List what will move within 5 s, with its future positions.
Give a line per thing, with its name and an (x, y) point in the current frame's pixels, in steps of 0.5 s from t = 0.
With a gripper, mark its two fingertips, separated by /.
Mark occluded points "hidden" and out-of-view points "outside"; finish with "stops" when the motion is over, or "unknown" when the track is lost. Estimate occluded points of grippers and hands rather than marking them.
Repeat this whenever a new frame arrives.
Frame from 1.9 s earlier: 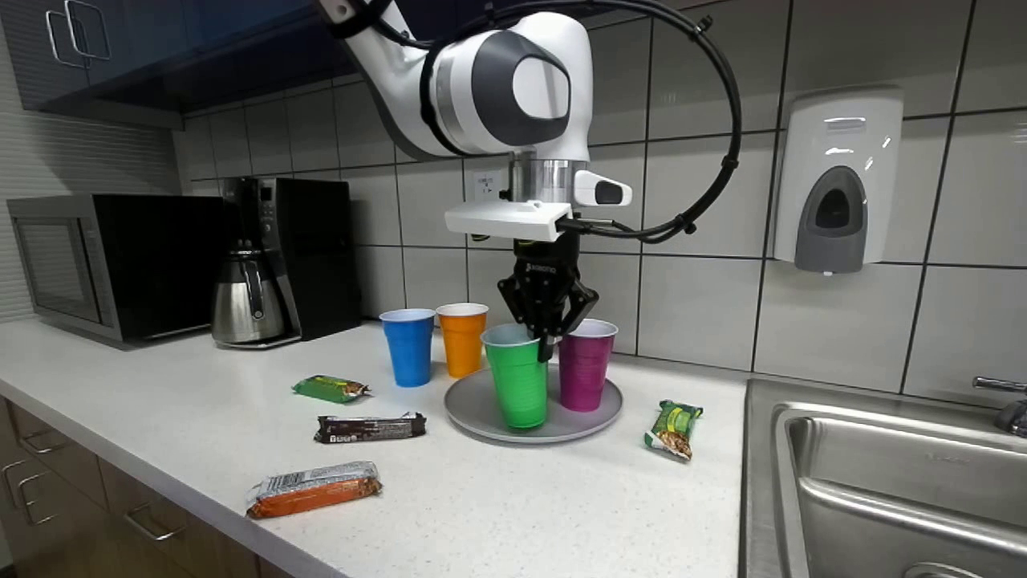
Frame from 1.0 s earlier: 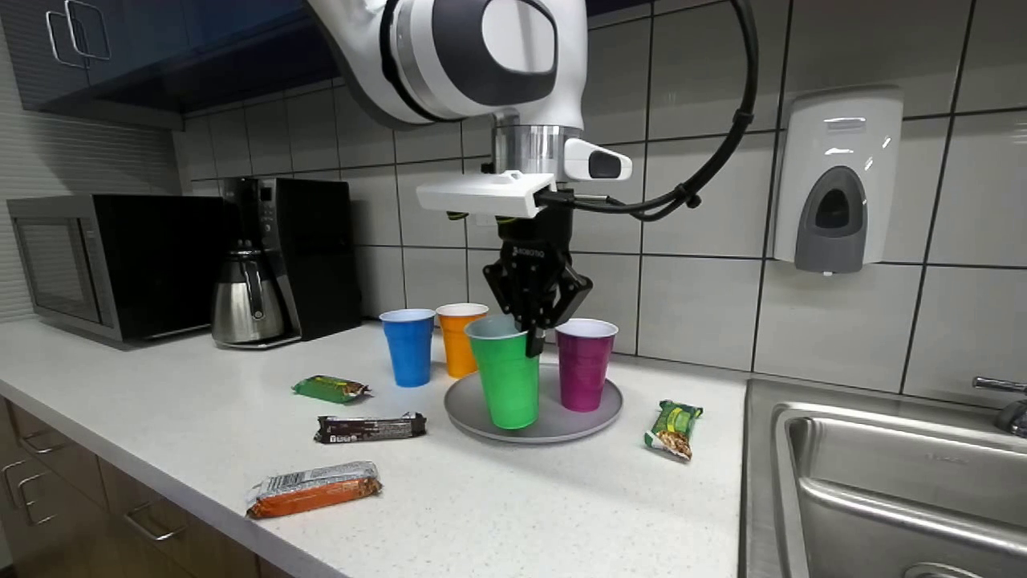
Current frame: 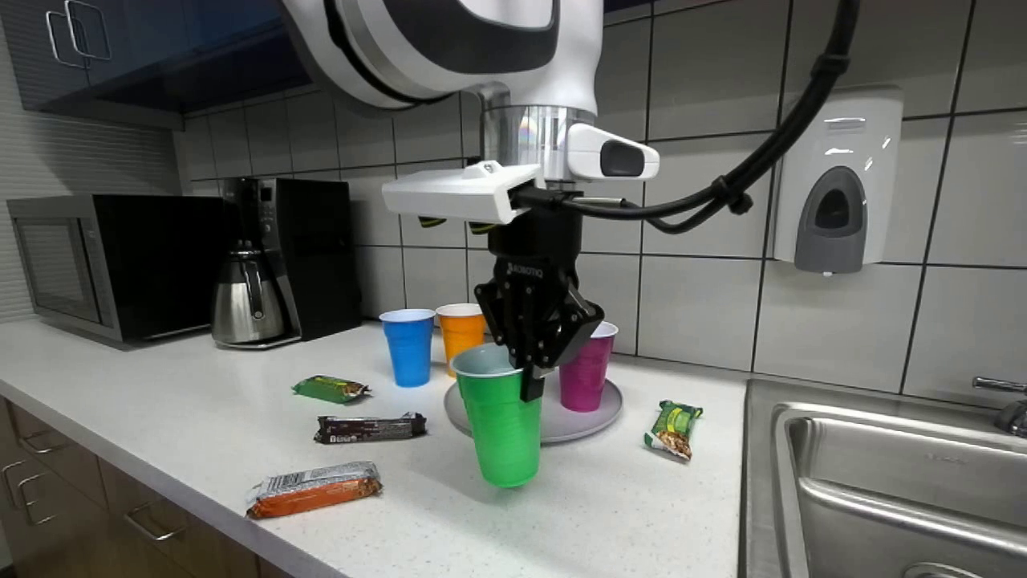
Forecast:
green plastic cup: (501, 414) (499, 449) (489, 467) (482, 479) stops
gripper: (532, 399)/(528, 398) (534, 436)/(530, 434) (522, 454)/(518, 452) (512, 466)/(508, 463) (528, 477)/(488, 450) (559, 451)/(480, 407) (571, 409)/(490, 375) (600, 374)/(517, 349) (635, 357)/(556, 342) (668, 345)/(593, 335) (679, 334)/(611, 323)

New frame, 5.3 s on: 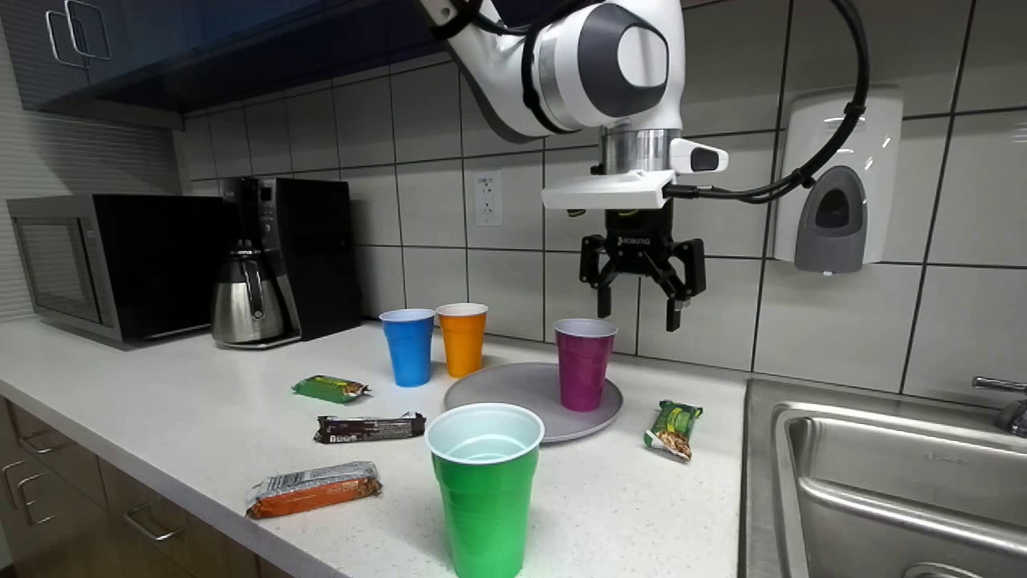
purple plastic cup: (584, 363) (584, 363) (584, 363) (584, 363) (585, 363) (589, 363) (592, 362) (596, 356) (606, 347) (618, 341) (629, 337)
gripper: (673, 331)/(607, 320) (656, 329)/(593, 320) (645, 336)/(584, 326) (645, 345)/(586, 334) (643, 352)/(592, 342) (628, 352)/(612, 349) (622, 344)/(619, 343) (624, 337)/(621, 336) (635, 326)/(632, 325) (653, 318)/(649, 318) (661, 314)/(658, 313)

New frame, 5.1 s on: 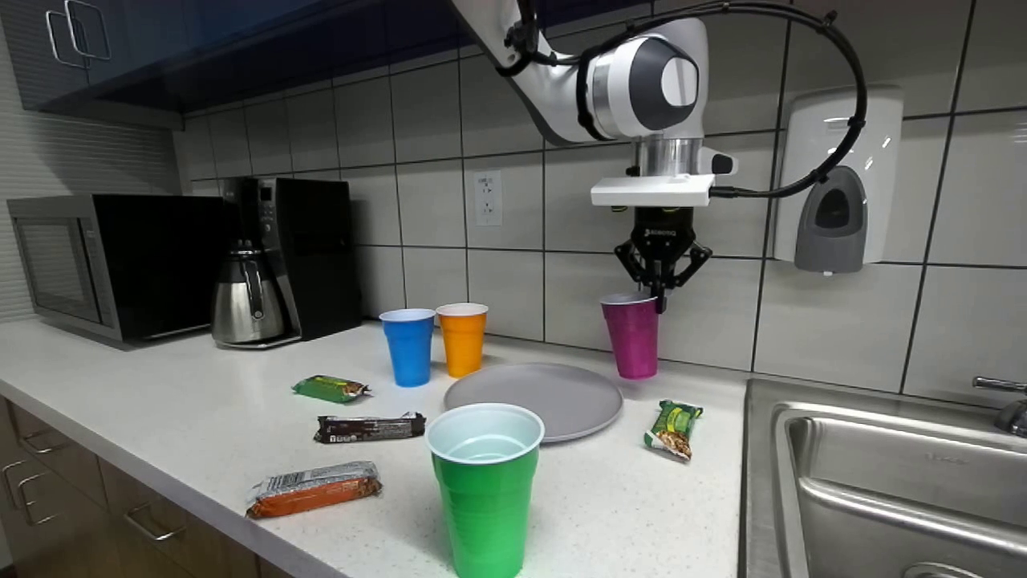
gripper: (662, 315)/(659, 315) (667, 322)/(663, 322) (670, 321)/(666, 321) (672, 324)/(669, 324) (674, 328)/(666, 327) (691, 328)/(650, 322) (701, 320)/(644, 312) (702, 314)/(644, 307) (699, 311)/(640, 305) (691, 313)/(630, 306) (679, 320)/(615, 310)

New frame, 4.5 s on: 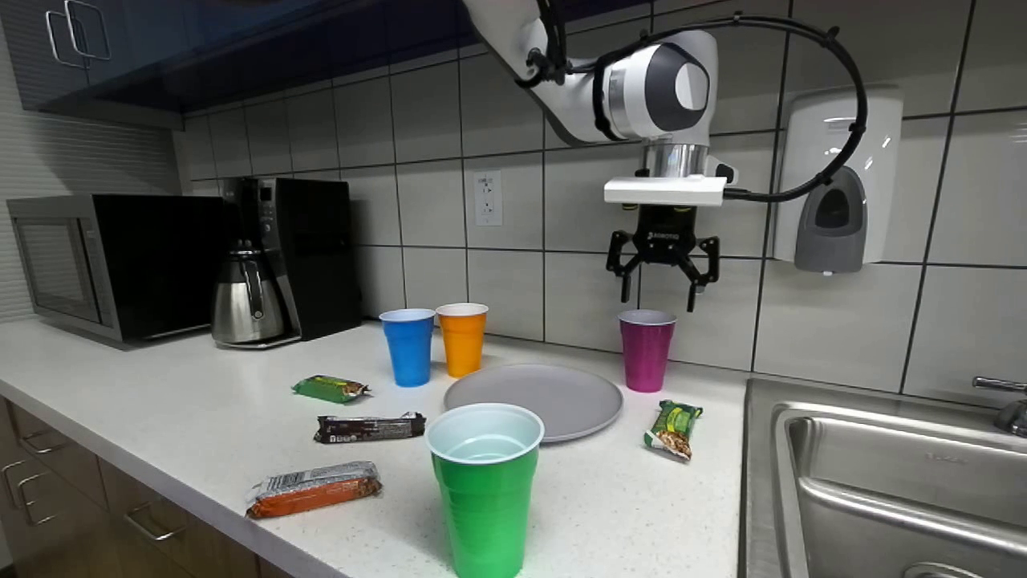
gripper: (691, 314)/(629, 306) (678, 320)/(614, 310) (675, 331)/(608, 319) (688, 350)/(617, 336) (693, 369)/(620, 353) (703, 379)/(629, 366) (706, 394)/(631, 381) (706, 410)/(632, 395) (712, 419)/(639, 405) (718, 425)/(646, 411) (720, 424)/(650, 411)

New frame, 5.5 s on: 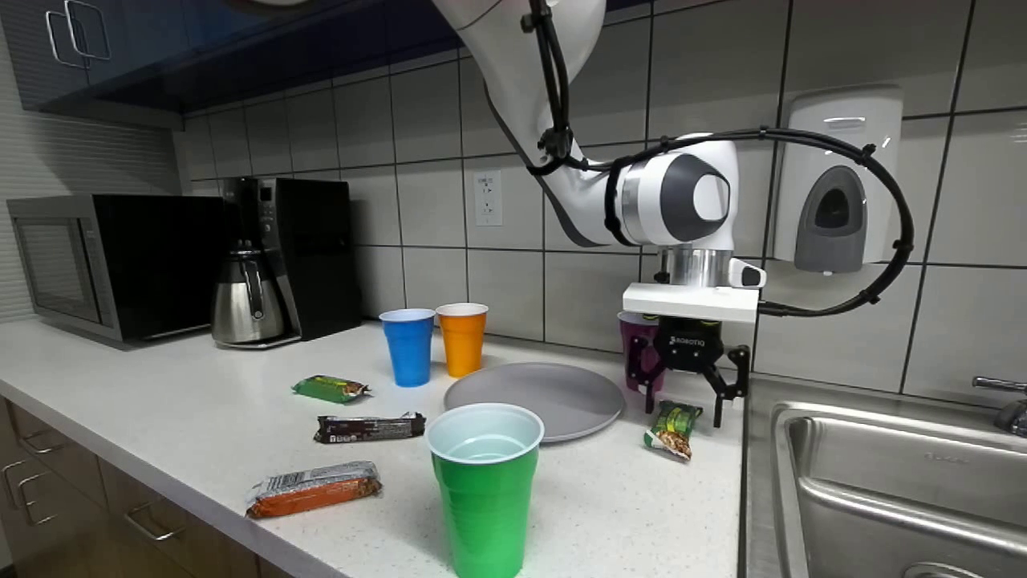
green snack bar: (674, 429) (674, 423) (674, 418) (667, 413) (648, 411) (625, 408) (598, 404) (573, 400) (576, 408) stops
gripper: (718, 428)/(652, 416) (701, 432)/(668, 426) (702, 427)/(670, 422) (696, 415)/(663, 410) (676, 413)/(644, 408) (649, 407)/(618, 402) (616, 400)/(586, 396) (596, 400)/(568, 396) (597, 399)/(564, 395) (613, 390)/(552, 382) (606, 375)/(545, 367)

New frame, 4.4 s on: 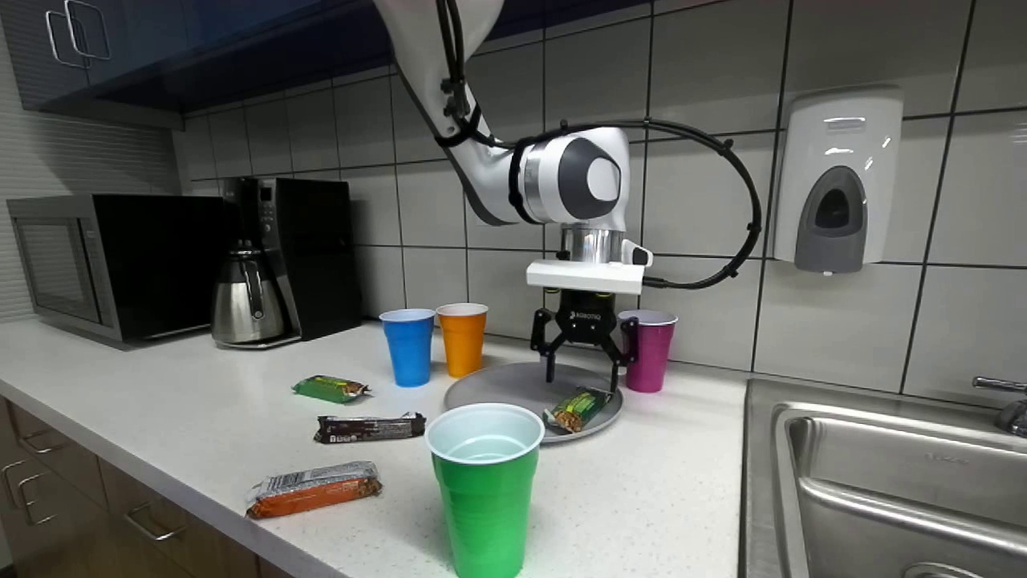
gripper: (611, 393)/(553, 385) (609, 377)/(548, 369) (583, 367)/(520, 360) (560, 363)/(494, 356) (533, 362)/(468, 355) (507, 359)/(448, 351) (492, 360)/(438, 350) (471, 364)/(424, 353) (448, 368)/(406, 355) (440, 365)/(402, 352) (419, 363)/(392, 350)

